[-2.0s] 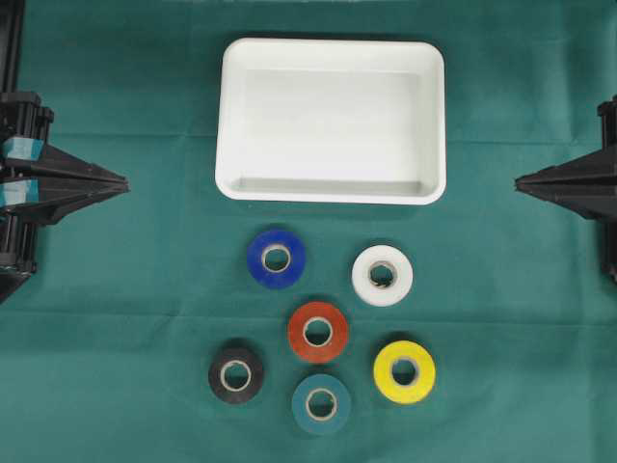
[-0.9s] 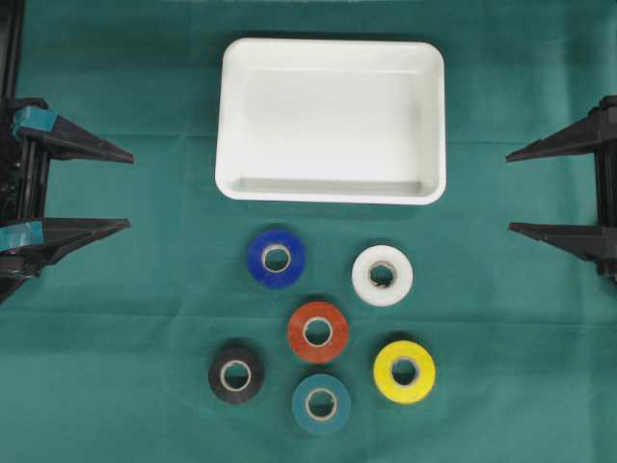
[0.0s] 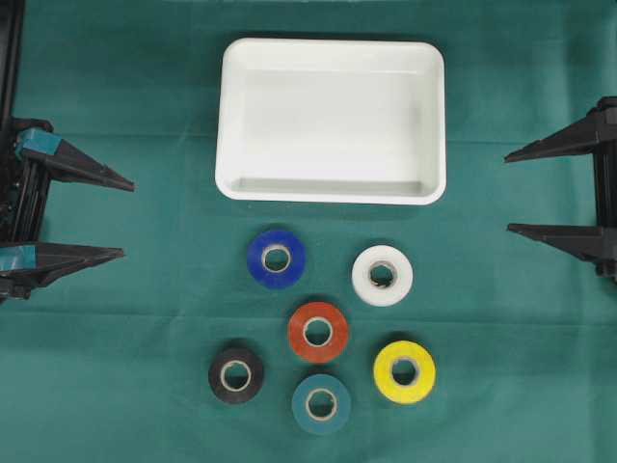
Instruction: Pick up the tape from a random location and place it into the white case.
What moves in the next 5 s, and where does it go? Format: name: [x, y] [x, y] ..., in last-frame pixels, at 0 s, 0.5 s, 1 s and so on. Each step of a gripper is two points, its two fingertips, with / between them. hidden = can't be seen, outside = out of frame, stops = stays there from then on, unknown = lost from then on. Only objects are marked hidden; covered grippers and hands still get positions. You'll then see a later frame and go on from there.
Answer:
robot's left gripper: [135, 179]/[118, 264] [160, 188]/[142, 274] [265, 203]/[251, 291] [386, 217]/[377, 308] [424, 219]/[419, 306] [413, 231]/[409, 311] [411, 233]/[406, 311] [411, 234]/[406, 312] [413, 246]/[408, 322] [403, 260]/[400, 330] [392, 273]/[389, 337]
robot's right gripper: [517, 236]/[508, 153] [516, 236]/[507, 153] [515, 237]/[506, 154] [513, 238]/[504, 155] [511, 238]/[502, 156] [508, 239]/[500, 157] [505, 240]/[497, 159] stops

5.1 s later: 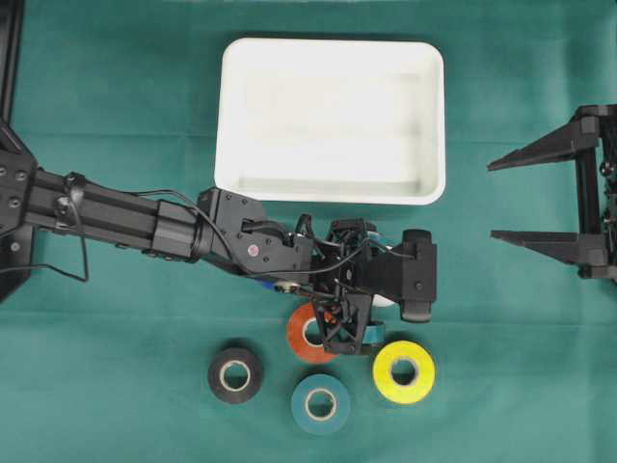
white tape roll: [382, 276] [382, 276] [380, 276] [380, 273] [377, 259] hidden hidden hidden hidden [337, 60] [335, 61]
robot's left gripper: [391, 273]/[388, 336] [387, 272]/[385, 327] [383, 293]/[383, 310] [386, 287]/[385, 305] [394, 274]/[393, 293] [397, 272]/[395, 293] [397, 273]/[394, 294] [389, 268]/[387, 288] [379, 181]/[381, 201] [352, 83]/[357, 100] [346, 74]/[352, 92]

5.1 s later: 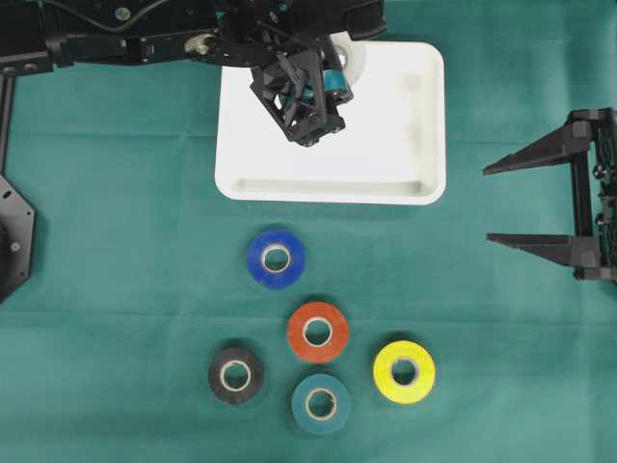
white tape roll: [335, 62] [335, 62] [330, 69] [327, 96] [323, 102] [319, 107] stops
robot's left gripper: [346, 73]/[351, 91] [346, 74]/[351, 92] [342, 80]/[347, 98] [341, 106]/[346, 121] [330, 116]/[335, 130] [330, 108]/[339, 137] [324, 97]/[342, 150] [328, 64]/[346, 127] [323, 63]/[341, 129] [339, 141]/[344, 215] [271, 132]/[274, 210]

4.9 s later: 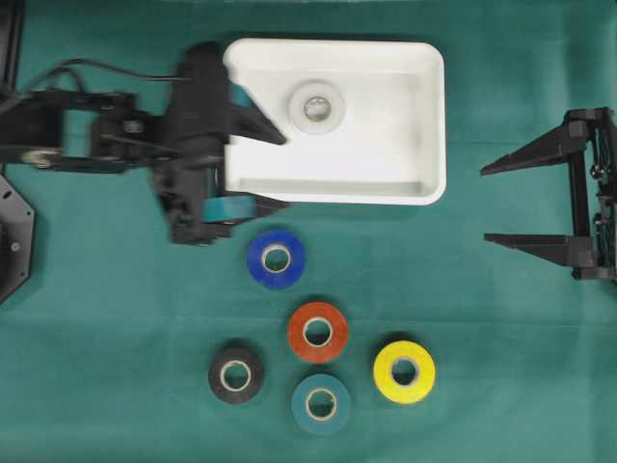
robot's left gripper: [289, 135]/[292, 211] [191, 124]/[192, 206] [138, 142]/[137, 220] [132, 148]/[131, 224] stops
robot's right gripper: [492, 245]/[484, 167] [492, 245]/[485, 166] [492, 245]/[484, 167] [491, 245]/[483, 167] [494, 259]/[483, 181] [493, 264]/[481, 186] [439, 272]/[428, 194] [347, 289]/[337, 210] [266, 305]/[257, 225] [259, 307]/[254, 230] [274, 306]/[274, 234]

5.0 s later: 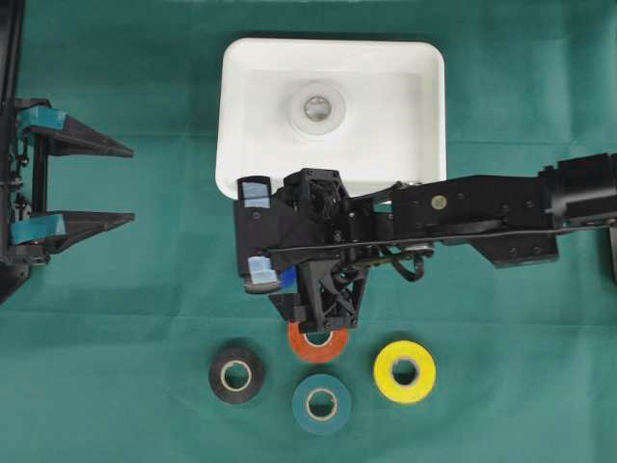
blue tape roll: [276, 258] [276, 258] [276, 258] [276, 258] [276, 258] [276, 258] [276, 259] [279, 259] [281, 251] [282, 226] [281, 200]
robot's right gripper: [274, 306]/[274, 234] [277, 304]/[276, 233] [276, 304]/[276, 232] [277, 306]/[277, 237] [274, 308]/[274, 244] [277, 313]/[277, 253] [275, 302]/[275, 266] [277, 296]/[277, 272] [286, 290]/[286, 265] [289, 269]/[289, 241] [288, 243]/[288, 212]

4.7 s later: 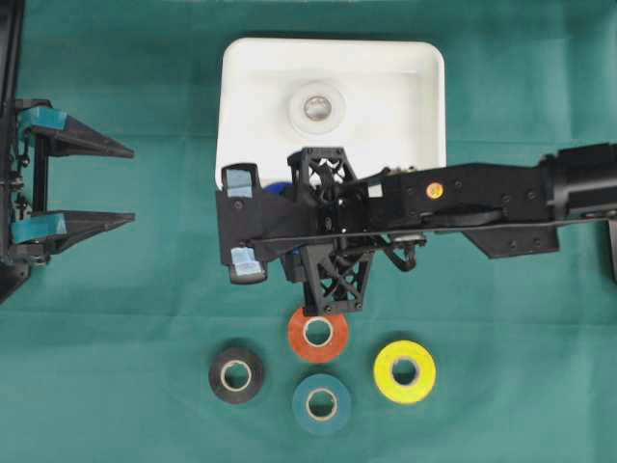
blue tape roll: [281, 214] [281, 191] [281, 190] [281, 190] [281, 189] [291, 122] [327, 56] [385, 48] [403, 52] [402, 51] [398, 67]
robot's right gripper: [287, 258]/[287, 229] [287, 238]/[287, 206] [287, 237]/[288, 205] [287, 237]/[288, 205] [286, 237]/[287, 205] [285, 159]/[290, 128] [295, 101]/[303, 72] [372, 80]/[382, 53] [387, 83]/[397, 56] stops

